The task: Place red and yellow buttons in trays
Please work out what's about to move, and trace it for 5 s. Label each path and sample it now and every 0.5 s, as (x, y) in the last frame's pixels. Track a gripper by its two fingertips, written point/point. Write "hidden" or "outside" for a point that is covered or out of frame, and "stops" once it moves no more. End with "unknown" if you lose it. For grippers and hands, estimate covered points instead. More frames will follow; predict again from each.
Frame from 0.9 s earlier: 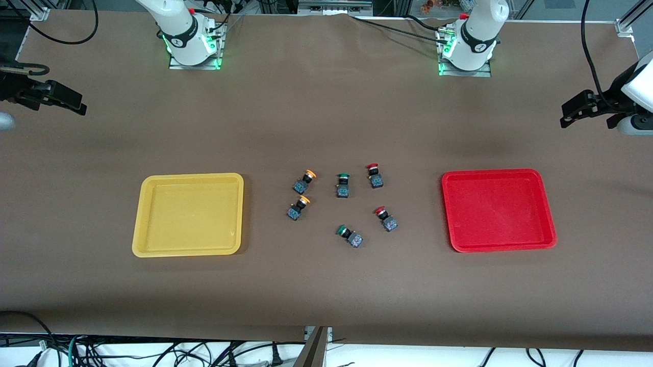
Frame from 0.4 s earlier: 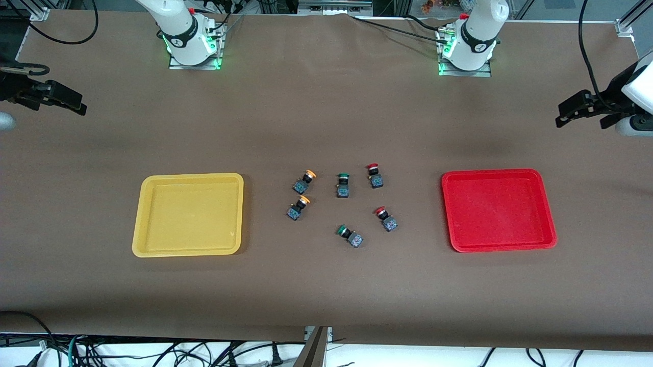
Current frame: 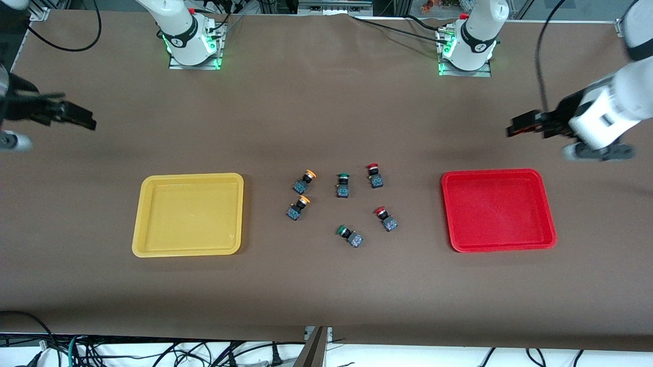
yellow push button: (298, 208) (298, 208) (298, 208) (298, 208) (298, 208) (247, 210) (187, 208) (171, 206) stops
red push button: (387, 219) (387, 219) (387, 219) (389, 221) (447, 220) (483, 217) (477, 215) stops
red push button: (374, 176) (374, 176) (374, 176) (374, 176) (374, 176) (374, 176) (374, 176) (374, 176) (374, 176) (374, 176) (404, 181)
robot's left gripper: (510, 133)/(543, 134) (402, 193)/(429, 186) (382, 223)/(404, 210) (380, 223)/(393, 216) (438, 225)/(447, 217) (488, 215)/(499, 212) (471, 213)/(491, 208) (407, 182)/(435, 174) (368, 182)/(392, 174) (370, 182)/(385, 176) (400, 185)/(410, 180)
robot's right gripper: (51, 122)/(92, 127) (138, 201)/(170, 207) (243, 208)/(266, 223) (277, 204)/(297, 221) (288, 207)/(304, 220) (248, 219)/(259, 225) (173, 214)/(185, 216) (162, 213)/(181, 215) (225, 199)/(250, 209) (280, 186)/(302, 200) (292, 184)/(306, 193)

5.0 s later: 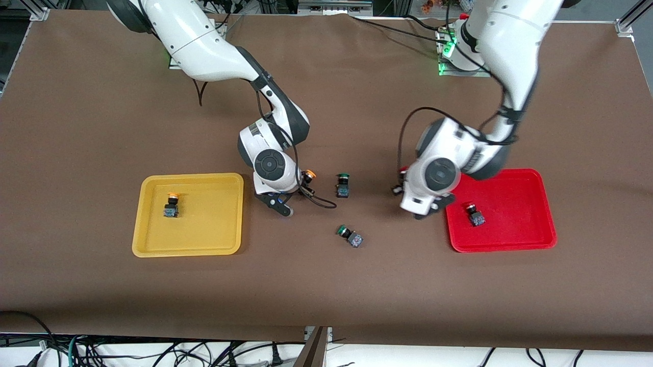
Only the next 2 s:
yellow push button: (304, 182) (270, 195) (218, 204) stops
red push button: (405, 181) (489, 196) (499, 216) stops
robot's left gripper: (402, 186)/(412, 180) (485, 200)/(498, 197) (495, 220)/(508, 218) (511, 214)/(542, 209) (531, 213)/(571, 211)
robot's right gripper: (293, 184)/(306, 193) (260, 202)/(271, 206) (205, 209)/(218, 213) (160, 204)/(189, 208) (89, 149)/(125, 154)

